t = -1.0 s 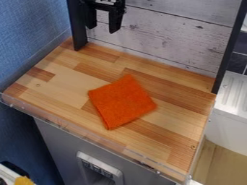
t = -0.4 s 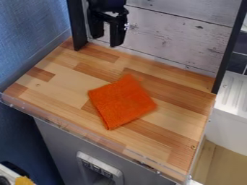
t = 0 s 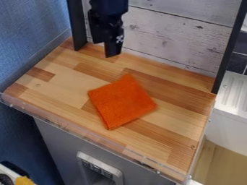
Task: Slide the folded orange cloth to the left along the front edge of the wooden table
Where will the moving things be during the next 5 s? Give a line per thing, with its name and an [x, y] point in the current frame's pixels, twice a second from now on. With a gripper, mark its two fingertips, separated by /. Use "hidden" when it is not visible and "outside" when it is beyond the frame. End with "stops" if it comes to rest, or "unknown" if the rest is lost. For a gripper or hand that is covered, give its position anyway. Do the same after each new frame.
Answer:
folded orange cloth: [121, 101] [121, 101] [121, 101] [121, 101] [121, 101] [121, 101] [121, 101] [121, 102] [105, 99] [87, 99] [73, 101]
black robot gripper: [99, 42]/[112, 56] [102, 49]/[108, 64] [107, 53]/[111, 68] [118, 58]/[119, 73] [124, 73]/[123, 87] [124, 85]/[122, 95] [123, 100]/[121, 104] [121, 104]/[121, 108] [105, 103]/[107, 105] [86, 103]/[89, 104] [71, 103]/[74, 104]

